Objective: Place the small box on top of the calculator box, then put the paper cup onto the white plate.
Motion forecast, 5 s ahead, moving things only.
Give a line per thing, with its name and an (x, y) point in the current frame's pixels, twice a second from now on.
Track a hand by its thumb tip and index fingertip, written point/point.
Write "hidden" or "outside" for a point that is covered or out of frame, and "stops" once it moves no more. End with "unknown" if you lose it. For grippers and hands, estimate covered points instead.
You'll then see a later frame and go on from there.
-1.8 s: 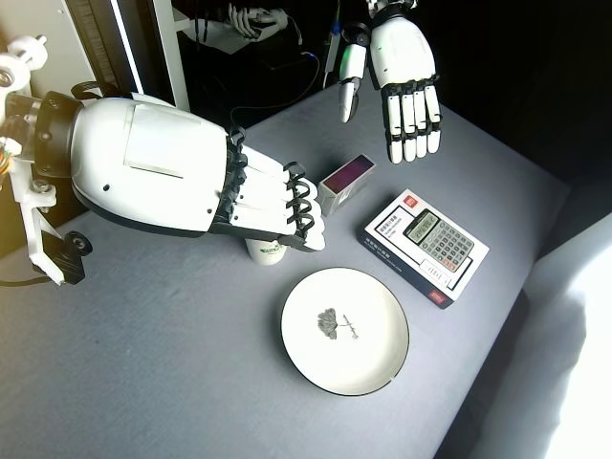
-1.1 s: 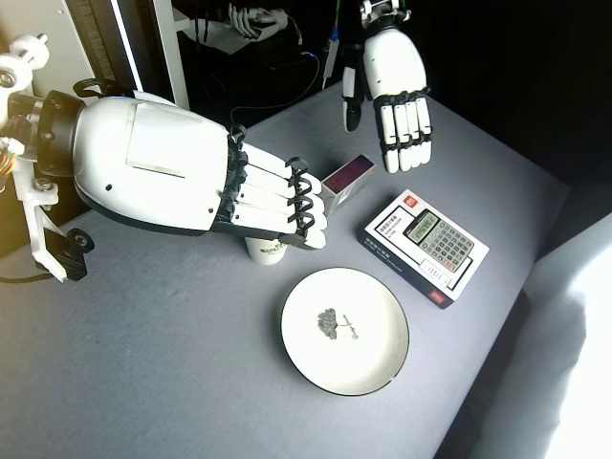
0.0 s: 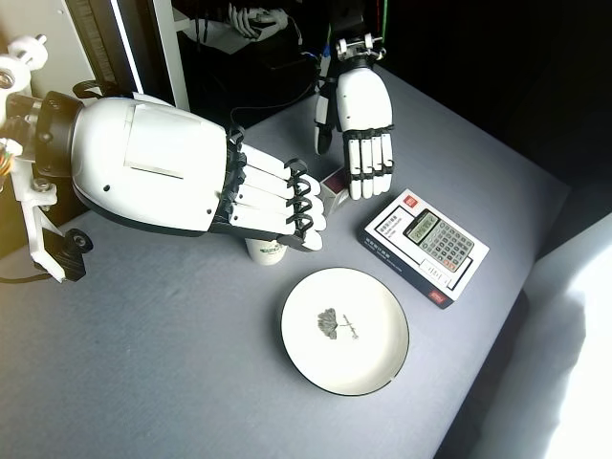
small box with dark red side: (344, 185) (340, 178) (337, 169) (342, 171) (365, 174) (392, 182) (406, 200) (412, 209) (418, 217) (418, 222) (421, 224)
left robot hand: (218, 152)/(316, 186) (218, 153)/(314, 188) (218, 153)/(311, 189) (218, 153)/(312, 189) (218, 153)/(312, 189) (218, 153)/(311, 190) (218, 153)/(311, 191) (218, 153)/(310, 191) (218, 153)/(310, 191) (224, 153)/(313, 189) (251, 156)/(333, 173)
right robot hand: (320, 153)/(356, 199) (331, 161)/(345, 200) (332, 158)/(345, 191) (339, 159)/(356, 191) (364, 160)/(383, 193) (394, 168)/(415, 202) (411, 184)/(432, 220) (416, 195)/(438, 232) (418, 204)/(441, 244) (406, 205)/(438, 255) (388, 187)/(449, 240)

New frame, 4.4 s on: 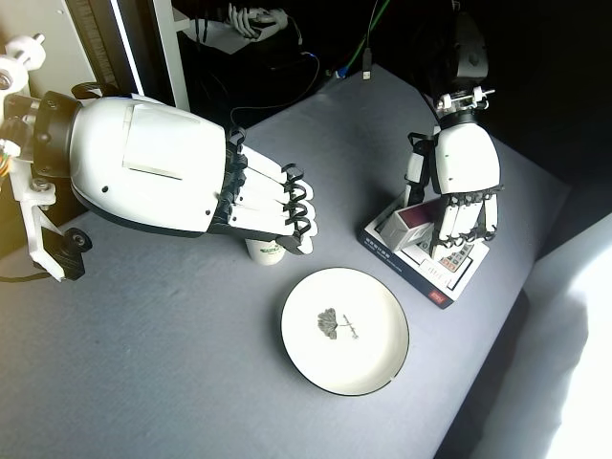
white lidded paper cup: (272, 221) (272, 221) (272, 221) (272, 221) (272, 221) (272, 221) (272, 221) (271, 220) (272, 223) (312, 251) (352, 279)
left robot hand: (218, 153)/(309, 192) (245, 155)/(329, 176) (273, 158)/(349, 161) (273, 172)/(346, 178) (273, 186)/(342, 196) (267, 192)/(338, 203) (261, 197)/(333, 206) (255, 199)/(323, 206) (256, 203)/(318, 215) (292, 231)/(364, 250) (329, 260)/(409, 285)
right robot hand: (409, 208)/(436, 258) (392, 191)/(447, 243) (374, 173)/(457, 228) (344, 144)/(409, 200) (314, 115)/(361, 172) (306, 109)/(348, 167) (305, 111)/(346, 169) (314, 116)/(352, 169) stops

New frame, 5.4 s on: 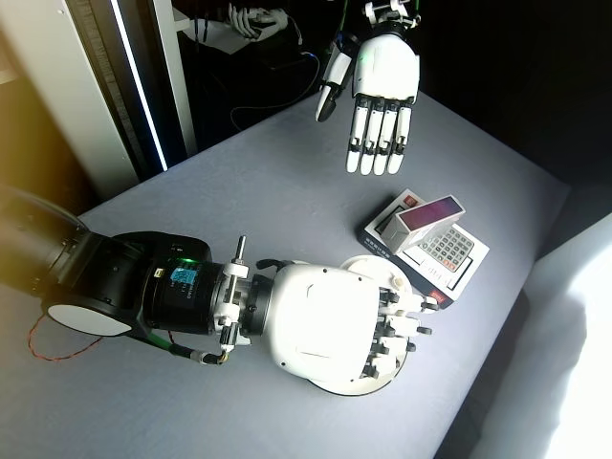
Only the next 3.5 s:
white lidded paper cup: (362, 301) (362, 314) (363, 317) (366, 317) (368, 315) (370, 310) stops
left robot hand: (335, 280)/(416, 309) (335, 291)/(416, 327) (338, 291)/(421, 332) (341, 290)/(427, 334) (348, 280)/(437, 338) (358, 260)/(451, 341) (341, 238)/(448, 319) (308, 206)/(434, 265)

